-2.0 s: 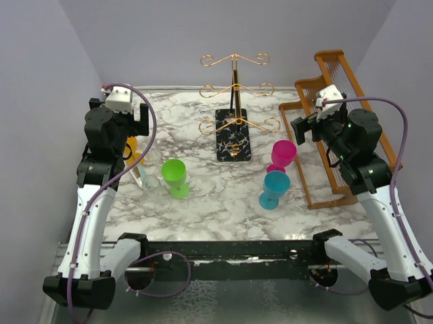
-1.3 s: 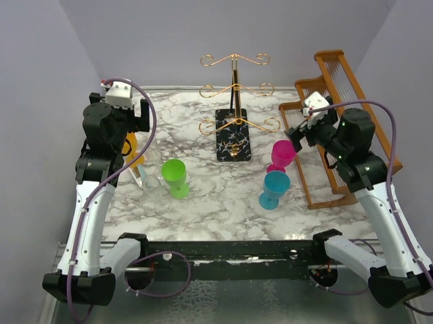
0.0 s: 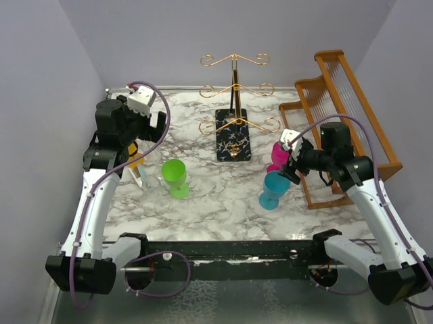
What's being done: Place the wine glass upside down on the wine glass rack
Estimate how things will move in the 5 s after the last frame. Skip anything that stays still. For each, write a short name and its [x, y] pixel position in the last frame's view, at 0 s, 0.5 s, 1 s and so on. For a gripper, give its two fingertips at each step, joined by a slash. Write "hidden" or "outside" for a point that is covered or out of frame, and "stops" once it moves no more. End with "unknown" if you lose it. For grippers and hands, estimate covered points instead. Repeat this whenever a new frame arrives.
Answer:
blue plastic wine glass: [274, 189] [274, 189] [274, 189] [270, 185] [261, 177] [253, 149] [250, 117] [249, 106] [248, 106] [237, 101] [217, 92]
robot's left gripper: [141, 114]/[167, 125] [143, 115]/[168, 126] [143, 114]/[168, 125] [143, 114]/[168, 125] [144, 108]/[169, 119] [165, 98]/[186, 110] [201, 105]/[212, 114] [213, 112]/[219, 114] [217, 113]/[219, 113] [218, 113]/[219, 113] [191, 99]/[191, 99]
robot's right gripper: [279, 172]/[287, 152] [282, 177]/[289, 162] [283, 179]/[287, 168] [278, 176]/[278, 174] [266, 161]/[266, 159] [265, 135]/[265, 134] [267, 98]/[268, 96] [268, 90]/[268, 89] [267, 89]/[268, 88] [266, 91]/[268, 88] [266, 102]/[277, 84]

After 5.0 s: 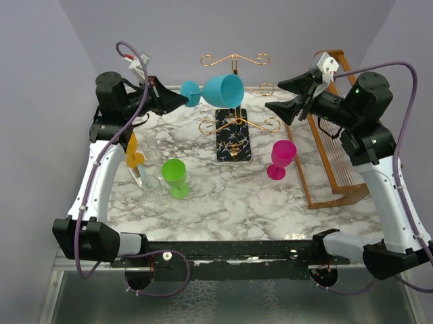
blue plastic wine glass: [216, 92] [172, 49] [148, 41] [165, 49] [184, 49] [204, 47] [215, 51] [220, 62] [218, 67] [215, 69] [211, 71]
robot's left gripper: [188, 98]/[188, 98] [136, 58]/[137, 58] [114, 43]/[115, 43] [147, 41]/[147, 41] [178, 42]/[178, 43] [197, 38]/[198, 39] [206, 39]/[206, 40] [210, 49]/[211, 50] [209, 51]/[209, 52] [207, 59]/[207, 59] [203, 59]/[203, 59]
robot's right gripper: [267, 102]/[278, 84] [264, 129]/[274, 105] [261, 159]/[268, 134] [260, 163]/[266, 139] [260, 163]/[266, 139] [262, 162]/[268, 138] stops

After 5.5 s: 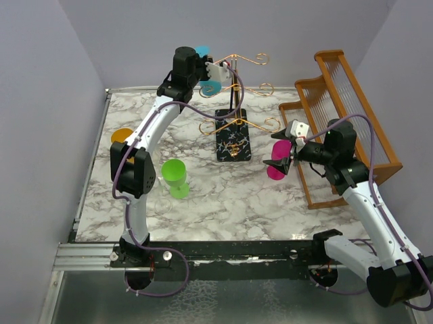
blue plastic wine glass: [208, 73] [209, 69] [211, 72] [204, 80] stops
robot's left gripper: [195, 58]/[195, 58] [197, 54]/[197, 54] [199, 57]/[200, 57] [201, 60]/[202, 63] [203, 60]/[204, 64] [205, 62]/[207, 66] [208, 63]/[209, 67] [208, 55]/[215, 69] [186, 64]/[206, 87] [165, 91]/[190, 110] [166, 95]/[190, 114]
robot's right gripper: [264, 160]/[271, 136] [264, 159]/[272, 136] [264, 160]/[272, 136] [264, 160]/[272, 136] [265, 159]/[272, 136] [265, 160]/[272, 136] [265, 159]/[273, 136] [265, 159]/[273, 136] [279, 154]/[293, 131] [288, 149]/[301, 135] [289, 147]/[300, 139]

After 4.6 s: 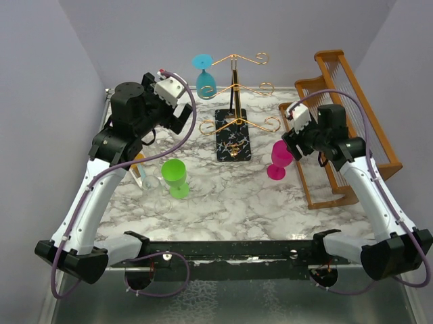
pink plastic wine glass: [281, 159] [281, 159] [281, 159] [280, 165] [279, 174] [271, 165] [266, 123] [266, 106] [265, 106] [264, 105] [260, 107]
robot's left gripper: [165, 92]/[189, 111] [168, 95]/[191, 114] [171, 94]/[193, 112] [171, 97]/[192, 116] [171, 100]/[192, 118] [182, 96]/[202, 111] [207, 96]/[220, 102] [217, 104]/[227, 107] [226, 108]/[233, 110] [232, 108]/[233, 108] [231, 106]/[231, 107]
robot's right gripper: [288, 148]/[302, 136] [289, 147]/[299, 140] [291, 150]/[296, 147] [292, 151]/[294, 149] [286, 159]/[287, 158] [280, 146]/[280, 144] [281, 104]/[282, 102] [284, 87]/[285, 86] [283, 85]/[284, 84] [281, 87]/[282, 86] [278, 96]/[281, 89]

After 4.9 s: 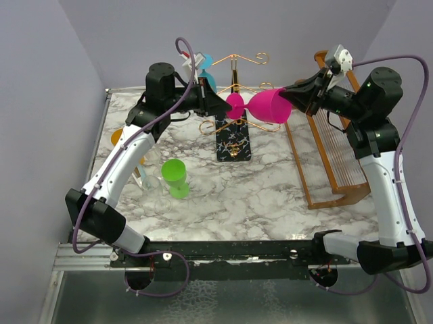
pink plastic wine glass: [262, 106] [251, 112] [213, 82] [175, 66] [162, 82] [169, 95] [184, 95] [200, 95] [211, 96] [218, 99] [220, 102]
robot's left gripper: [232, 107]/[232, 107] [221, 103]/[221, 103] [178, 75]/[178, 75] [135, 57]/[136, 58] [125, 69]/[126, 69] [150, 79]/[150, 79] [175, 80]/[175, 81] [194, 79]/[194, 79] [205, 79]/[206, 79] [212, 82]/[212, 83] [214, 88]/[214, 88]
robot's right gripper: [280, 91]/[281, 89] [273, 111]/[285, 86] [278, 123]/[291, 92] [274, 167]/[277, 137] [272, 185]/[274, 157] stops

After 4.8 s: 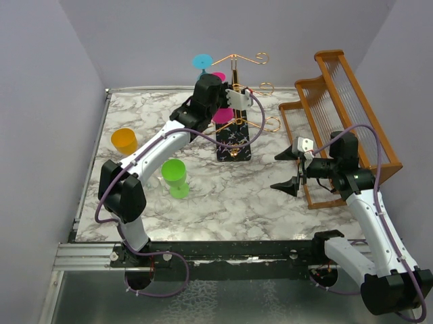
pink plastic wine glass: [221, 101] [219, 103] [215, 108] [211, 112] [210, 111] [212, 108] [212, 108] [211, 108] [209, 106] stops
robot's left gripper: [214, 84]/[214, 85] [211, 85]/[211, 85] [209, 92]/[209, 92] [205, 96]/[205, 96] [201, 93]/[201, 93] [203, 90]/[204, 91] [206, 89]/[207, 93] [208, 90]/[210, 94] [212, 90]/[214, 97] [209, 89]/[213, 98] [148, 95]/[165, 109]

